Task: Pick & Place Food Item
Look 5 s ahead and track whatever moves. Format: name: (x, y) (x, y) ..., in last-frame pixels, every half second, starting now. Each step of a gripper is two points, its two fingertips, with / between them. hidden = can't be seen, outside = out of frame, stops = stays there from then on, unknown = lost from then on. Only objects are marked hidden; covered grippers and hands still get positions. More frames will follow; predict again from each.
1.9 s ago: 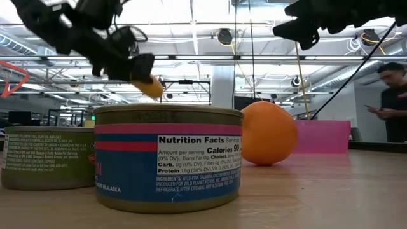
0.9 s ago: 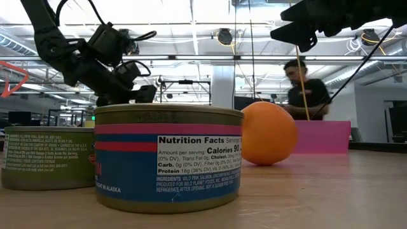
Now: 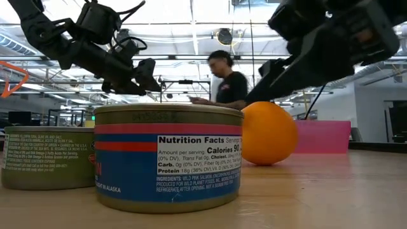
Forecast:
orange: (266, 134) (262, 134) (276, 130) (267, 99) (257, 54) (261, 17) (263, 16) (265, 14) (266, 14) (252, 35) (228, 15)
robot's left gripper: (147, 93)/(162, 90) (150, 94)/(164, 90) (153, 94)/(165, 90) (176, 76)/(181, 63) (211, 55)/(217, 32) (245, 38)/(247, 4) (249, 21)/outside (262, 16)/outside (269, 24)/outside (262, 29)/(272, 0) (233, 15)/outside
robot's right gripper: (267, 96)/(246, 105) (263, 139)/(242, 140) (281, 143)/(260, 141) (260, 98)/(253, 88) (246, 38)/(246, 24) (256, 20)/(257, 2) (255, 15)/outside (251, 11)/outside (254, 7)/outside (256, 5)/outside outside

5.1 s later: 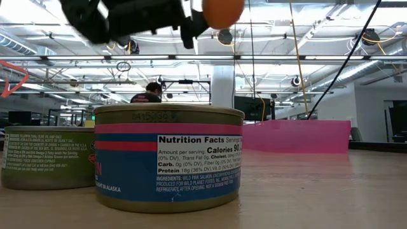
orange: (223, 9) (213, 12) (192, 31) (153, 70) (113, 110) (106, 118) (107, 113) hidden hidden hidden hidden
robot's left gripper: (226, 9)/outside outside (191, 50)/(199, 35) (109, 99)/(125, 99) (107, 118)/(122, 118) (102, 120)/(123, 120) (111, 108)/(128, 105) (101, 112)/(123, 110) (115, 94)/(133, 89) (144, 61)/(157, 48) (140, 67)/(153, 55)
robot's right gripper: outside (252, 17)/(257, 23) (250, 33)/(255, 35) (248, 34)/(254, 37) (248, 37)/(254, 39) (248, 37)/(254, 39) (248, 37)/(254, 39) (248, 37)/(254, 40) (244, 38)/(249, 45) (207, 99)/(213, 99) (164, 113)/(176, 109)

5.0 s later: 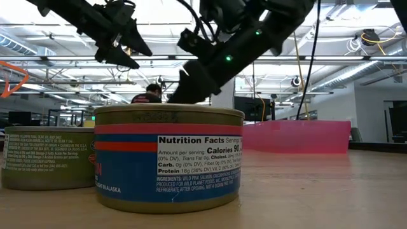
green pear: hidden hidden hidden hidden (218, 97) (241, 67) (254, 46) stops
robot's left gripper: (140, 67)/(153, 55) (142, 65)/(154, 52) (142, 65)/(154, 52) (142, 65)/(154, 52) (142, 66)/(154, 51) (183, 60)/(188, 38) (222, 46)/(222, 22) (225, 49)/(227, 32) (223, 49)/(223, 36) (223, 46)/(223, 40) (222, 47)/(222, 44)
robot's right gripper: (164, 113)/(176, 109) (157, 137)/(168, 130) (164, 147)/(172, 143) (170, 154)/(176, 149) (220, 89)/(219, 92) (262, 37)/(257, 49) stops

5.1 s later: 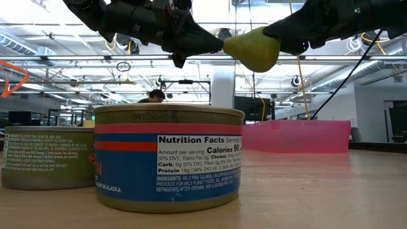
green pear: (254, 49) (252, 48) (188, 57) (151, 90) hidden hidden hidden hidden hidden hidden hidden
robot's left gripper: (222, 47)/(222, 45) (221, 45)/(221, 45) (172, 35)/(172, 35) (143, 80)/(143, 80) (133, 107)/(133, 107) (141, 100)/(141, 100) (140, 105)/(144, 103) (138, 96)/(148, 97) (153, 75)/(163, 70) (158, 72)/(168, 66) (166, 58)/(174, 48)
robot's right gripper: (262, 37)/(257, 48) (261, 37)/(257, 48) (261, 35)/(257, 48) (261, 35)/(257, 49) (261, 36)/(257, 49) (261, 36)/(257, 49) (261, 37)/(257, 50) (261, 37)/(257, 50) (263, 30)/(254, 49) (205, 63)/(195, 79) (207, 129)/(204, 129)

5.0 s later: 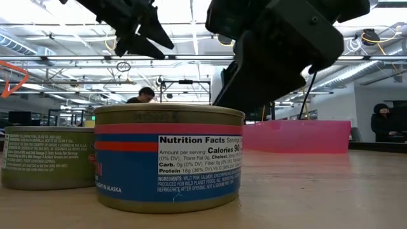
blue and pink salmon can: (169, 158) (175, 156) (185, 141) (181, 128) (182, 129) (181, 129) (178, 129) (175, 130) stops
robot's right gripper: (207, 129)/(204, 129) (202, 104)/(198, 122) (205, 142)/(209, 140) (211, 153)/(217, 144) (216, 129)/(220, 125) (183, 66)/(187, 82) (188, 100)/(186, 91) (207, 121)/(204, 103) (210, 107)/(213, 93) (184, 108)/(199, 112) (170, 104)/(186, 114)

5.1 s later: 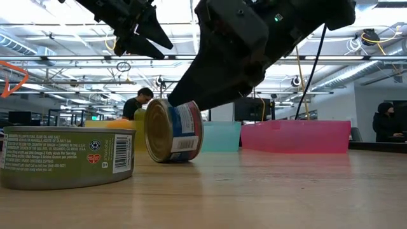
blue and pink salmon can: (174, 130) (169, 130) (165, 131) (161, 131) (165, 131) (173, 128) (199, 110) (265, 86) (285, 116) (287, 122) (287, 124)
robot's right gripper: (170, 105)/(186, 114) (177, 138)/(194, 135) (188, 139)/(205, 132) (172, 124)/(193, 125) (150, 108)/(176, 117) (160, 118)/(178, 122) (188, 94)/(197, 93) (264, 85)/(270, 76) (281, 117)/(285, 109) (280, 120)/(284, 113) (283, 124)/(286, 117)

